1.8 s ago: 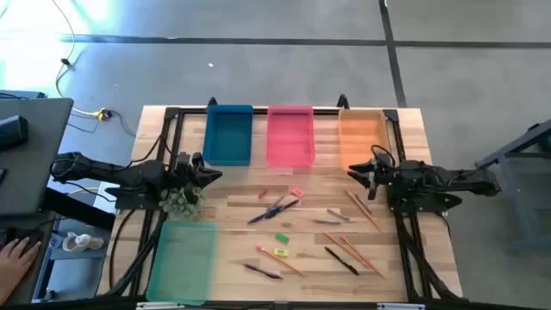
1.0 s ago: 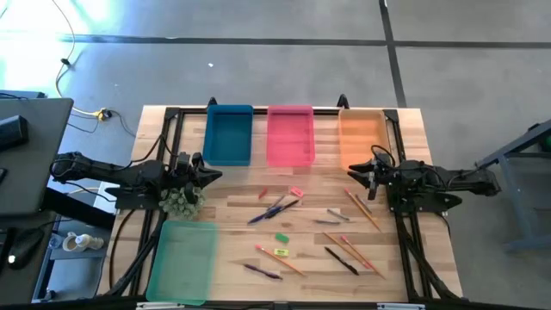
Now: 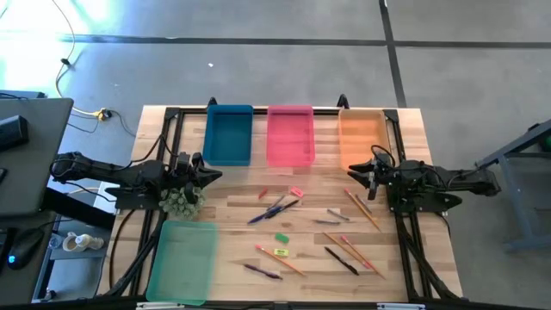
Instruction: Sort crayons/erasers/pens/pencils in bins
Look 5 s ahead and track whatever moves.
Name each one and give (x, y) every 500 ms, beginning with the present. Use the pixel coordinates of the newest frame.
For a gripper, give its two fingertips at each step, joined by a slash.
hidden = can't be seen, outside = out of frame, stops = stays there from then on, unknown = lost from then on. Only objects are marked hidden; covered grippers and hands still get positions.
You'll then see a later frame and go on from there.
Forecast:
robot's left gripper: (222, 175)/(222, 175) (222, 175)/(222, 175) (222, 175)/(222, 175) (222, 175)/(222, 175) (222, 175)/(222, 175) (222, 173)/(222, 175) (225, 164)/(225, 171) (239, 169)/(242, 176) (256, 177)/(260, 183) (263, 183)/(268, 189) (259, 188)/(264, 194)

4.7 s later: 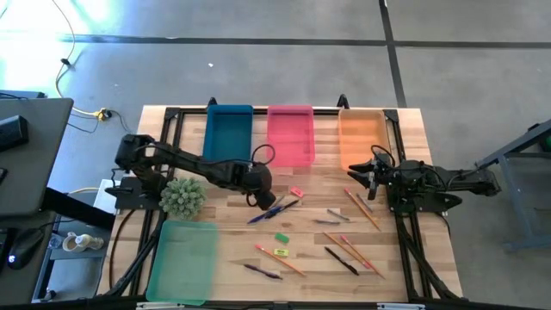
robot's left gripper: (261, 186)/(266, 191) (259, 189)/(264, 194) (261, 196)/(261, 196) (250, 182)/(250, 182) (237, 152)/(237, 152) (230, 139)/(230, 139) (228, 137)/(231, 138) (225, 135)/(233, 140) (228, 130)/(233, 138) (231, 134)/(234, 144) (235, 131)/(236, 141)
robot's right gripper: (347, 173)/(348, 168) (347, 173)/(348, 168) (347, 173)/(348, 168) (346, 173)/(348, 168) (346, 173)/(347, 168) (346, 170)/(347, 167) (349, 161)/(350, 158) (350, 157)/(351, 155) (347, 153)/(349, 151) (330, 143)/(334, 141) (301, 134)/(304, 131)

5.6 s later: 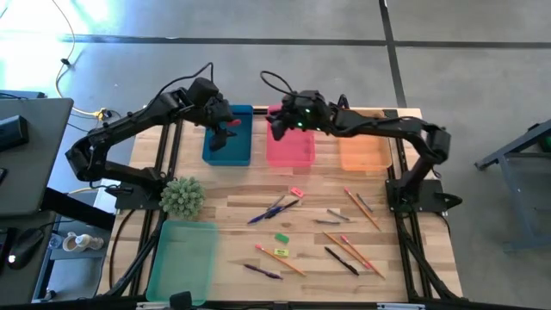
red eraser: (234, 123) (235, 122) (240, 122) hidden hidden hidden hidden hidden (218, 139) stops
robot's left gripper: (235, 123)/(236, 134) (236, 123)/(237, 135) (242, 122)/(242, 134) (236, 119)/(237, 130) (225, 124)/(228, 134) (225, 142)/(229, 152) (228, 150)/(232, 161) (229, 157)/(234, 167) (230, 165)/(235, 175) (230, 172)/(235, 182) (230, 171)/(236, 181)
robot's right gripper: (264, 118)/(268, 114) (246, 115)/(250, 111) (246, 115)/(249, 111) (242, 115)/(245, 111) (257, 122)/(260, 117) (287, 148)/(290, 142) (307, 171)/(309, 165) (326, 179)/(330, 174) (343, 185)/(347, 181) (345, 190)/(350, 186) (345, 193)/(350, 190)

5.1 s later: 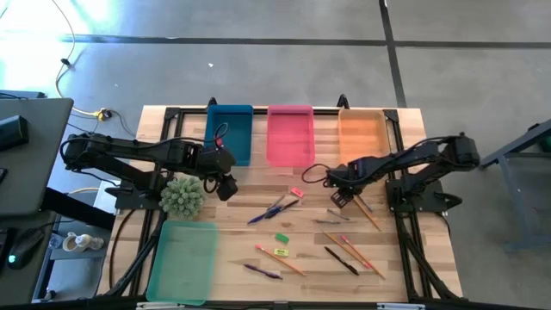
orange pencil with pink cap: (362, 210) (356, 206) (344, 198) (340, 176) (354, 143) (365, 133) (365, 136) (366, 142) stops
robot's left gripper: (230, 171)/(236, 181) (230, 170)/(236, 180) (230, 167)/(236, 178) (237, 160)/(243, 171) (242, 160)/(248, 170) (246, 167)/(251, 178) (247, 171)/(251, 182) (250, 191)/(255, 202) (248, 209)/(254, 220) (250, 208)/(255, 219) (254, 209)/(258, 220)
robot's right gripper: (346, 195)/(350, 191) (347, 194)/(347, 193) (334, 190)/(334, 190) (327, 153)/(327, 153) (347, 114)/(347, 114) (353, 114)/(353, 114) (352, 123)/(352, 123) (348, 129)/(350, 128) (346, 126)/(351, 122) (347, 115)/(352, 111) (350, 105)/(357, 101)

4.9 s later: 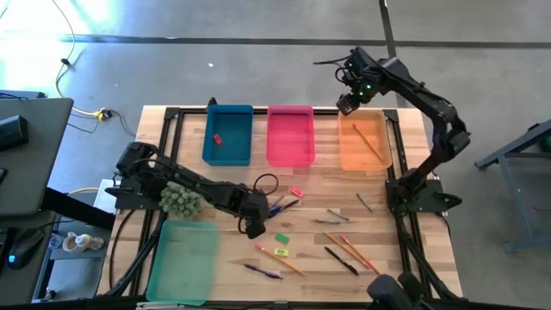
robot's left gripper: (254, 209)/(258, 220) (254, 209)/(258, 219) (256, 214)/(257, 217) (255, 216)/(255, 217) (253, 211)/(253, 212) (246, 214)/(246, 214) (249, 201)/(253, 206) (261, 198)/(266, 202) stops
robot's right gripper: (349, 106)/(355, 102) (353, 104)/(360, 100) (355, 104)/(361, 100) (361, 106)/(367, 101) (359, 109)/(365, 104) (354, 114)/(360, 108) stops

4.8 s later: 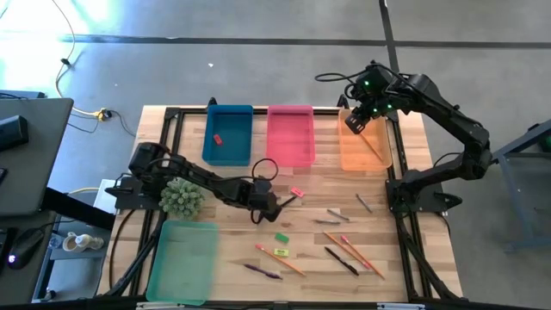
blue pen: (265, 209) hidden hidden (244, 208) hidden hidden hidden hidden hidden hidden (197, 259)
robot's left gripper: (264, 199)/(269, 203) (263, 201)/(267, 204) (265, 205)/(266, 205) (257, 201)/(258, 201) (226, 216)/(227, 216) (190, 236)/(191, 236) (187, 246)/(188, 246) (186, 246)/(189, 248) (184, 245)/(192, 250) (200, 222)/(207, 228) (209, 194)/(216, 199)
robot's right gripper: (352, 117)/(358, 111) (354, 115)/(360, 109) (353, 114)/(359, 108) (353, 115)/(359, 108) (343, 119)/(348, 113) (332, 134)/(336, 127) (320, 158)/(324, 151) (318, 177)/(321, 169) (315, 187)/(318, 179) (316, 186)/(318, 178) (321, 177)/(322, 169)

